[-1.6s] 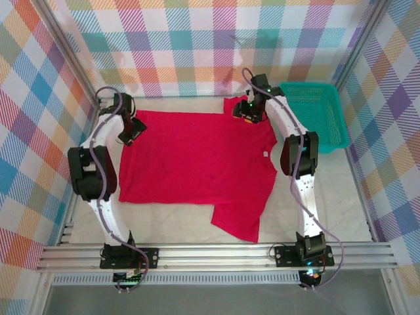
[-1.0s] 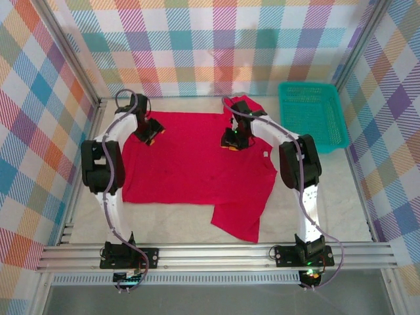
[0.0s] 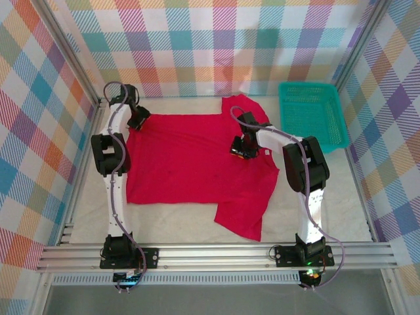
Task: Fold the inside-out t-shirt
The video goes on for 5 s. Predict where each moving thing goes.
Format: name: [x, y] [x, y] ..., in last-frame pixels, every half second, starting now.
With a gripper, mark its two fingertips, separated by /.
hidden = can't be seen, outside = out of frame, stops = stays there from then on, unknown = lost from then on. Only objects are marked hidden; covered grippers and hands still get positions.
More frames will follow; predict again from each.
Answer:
red t-shirt: [207, 163] [208, 163] [209, 163] [214, 163] [217, 163] [217, 159] [217, 154] [217, 150] [218, 146] stops
robot's left gripper: [140, 127]/[146, 119] [127, 129]/[133, 122] [152, 155]/[160, 150] [133, 180]/[141, 174] [134, 173]/[141, 169] [150, 165]/[155, 161] [138, 147]/[144, 143] [134, 181]/[143, 177] [133, 171]/[139, 169] [129, 167]/[130, 167] [130, 189]/[133, 187]
robot's right gripper: [234, 153]/[240, 156] [235, 152]/[241, 155] [231, 144]/[238, 146] [239, 152]/[244, 154] [240, 150]/[246, 152] [232, 147]/[238, 149] [233, 130]/[238, 132] [221, 142]/[228, 143] [223, 153]/[229, 155] [230, 155]/[231, 155] [237, 156]/[237, 156]

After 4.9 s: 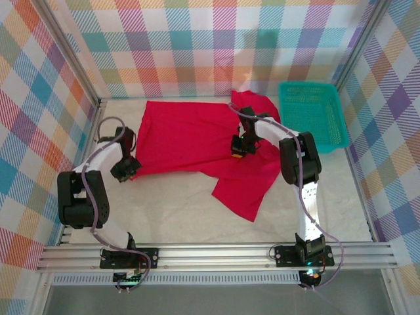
red t-shirt: [216, 145] [216, 147] [216, 148] [216, 148] [216, 149] [216, 150] [214, 150] [214, 150] [205, 149] stops
robot's left gripper: [127, 178]/[129, 177] [123, 186]/[129, 181] [160, 144]/[167, 140] [140, 145]/[145, 140] [133, 141]/[139, 136] [154, 141]/[159, 136] [132, 137]/[137, 132] [148, 146]/[154, 140] [138, 152]/[144, 146] [124, 158]/[130, 151] [118, 188]/[123, 180]
robot's right gripper: [235, 156]/[236, 156] [240, 157]/[240, 157] [240, 157]/[241, 157] [240, 157]/[241, 157] [240, 158]/[241, 158] [238, 140]/[243, 141] [239, 139]/[248, 141] [242, 146]/[252, 148] [246, 156]/[258, 158] [239, 145]/[252, 148] [240, 158]/[251, 160]

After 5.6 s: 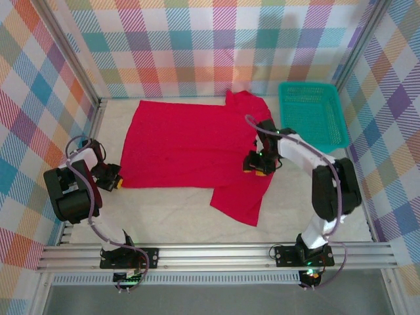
red t-shirt: [205, 150] [205, 150] [205, 150] [205, 150] [205, 142] [201, 123] [180, 128] [201, 160] [209, 158] [208, 152] [208, 152]
robot's left gripper: [120, 185]/[120, 185] [116, 173]/[117, 173] [118, 174]/[118, 174] [118, 173]/[118, 173] [113, 159]/[113, 159] [69, 77]/[69, 76] [27, 46]/[27, 45] [118, 94]/[118, 94] [139, 120]/[139, 120] [128, 111]/[132, 106] [141, 137]/[148, 128]
robot's right gripper: [245, 171]/[256, 173] [251, 207]/[258, 209] [251, 220]/[260, 222] [250, 221]/[256, 222] [250, 181]/[250, 181] [278, 80]/[279, 80] [337, 37]/[338, 37] [266, 64]/[267, 64] [251, 104]/[252, 104] [255, 91]/[258, 91] [243, 93]/[254, 96]

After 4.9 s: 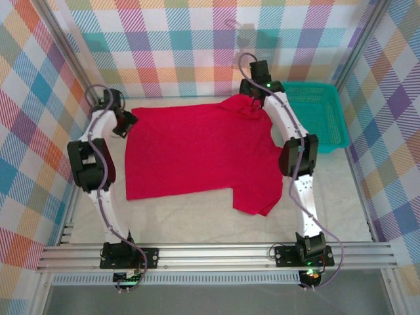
red t-shirt: [208, 152] [208, 152] [200, 175] [200, 175] [200, 175] [200, 174] [201, 173] stops
robot's left gripper: [128, 132]/[135, 124] [149, 161]/[156, 152] [131, 177]/[138, 167] [140, 160]/[147, 152] [144, 160]/[150, 153] [144, 159]/[151, 151] [144, 159]/[151, 152] [144, 165]/[151, 157] [145, 163]/[152, 156] [145, 142]/[152, 134] [148, 153]/[155, 145]
robot's right gripper: [245, 87]/[258, 89] [244, 162]/[253, 164] [242, 200]/[252, 201] [233, 131]/[241, 133] [228, 124]/[235, 127] [228, 127]/[236, 130] [231, 120]/[231, 120] [218, 91]/[232, 96] [225, 110]/[239, 114] [224, 104]/[238, 108] [235, 112]/[245, 118]

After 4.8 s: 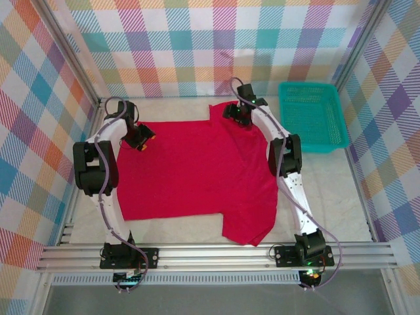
red t-shirt: [201, 172] [204, 169] [205, 167] [204, 161] [202, 155] stops
robot's left gripper: [146, 146]/[153, 139] [150, 159]/[156, 151] [145, 150]/[152, 143] [149, 135]/[155, 128] [149, 122]/[155, 115] [123, 153]/[130, 145] [116, 195]/[122, 186] [117, 197]/[119, 194] [119, 191]/[119, 190] [117, 184]/[117, 184] [116, 184]/[116, 184]
robot's right gripper: [227, 115]/[238, 119] [242, 105]/[250, 111] [233, 102]/[244, 109] [235, 121]/[247, 128] [235, 109]/[246, 115] [229, 123]/[243, 127] [238, 150]/[253, 153] [246, 156]/[259, 158] [255, 203]/[259, 204] [247, 221]/[256, 222] [253, 218]/[253, 218]

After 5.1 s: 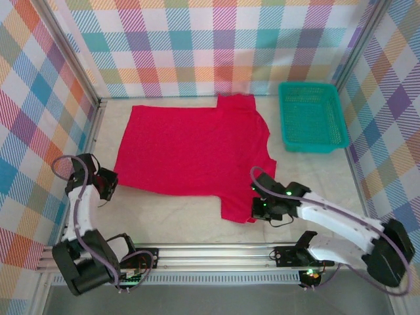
robot's left gripper: [114, 183]/[115, 183] [112, 187]/[112, 187] [119, 176]/[119, 175] [121, 164]/[121, 164] [121, 158]/[127, 153] [140, 160]/[150, 153] [145, 168]/[154, 161] [145, 167]/[154, 160] [147, 162]/[156, 155] [140, 166]/[148, 159] [129, 175]/[136, 168]
robot's right gripper: [256, 214]/[256, 214] [268, 200]/[268, 200] [260, 155]/[260, 155] [256, 143]/[257, 143] [250, 132]/[253, 132] [240, 154]/[249, 156] [232, 159]/[242, 162] [238, 154]/[238, 154] [221, 128]/[231, 130] [237, 154]/[248, 155] [250, 181]/[258, 183]

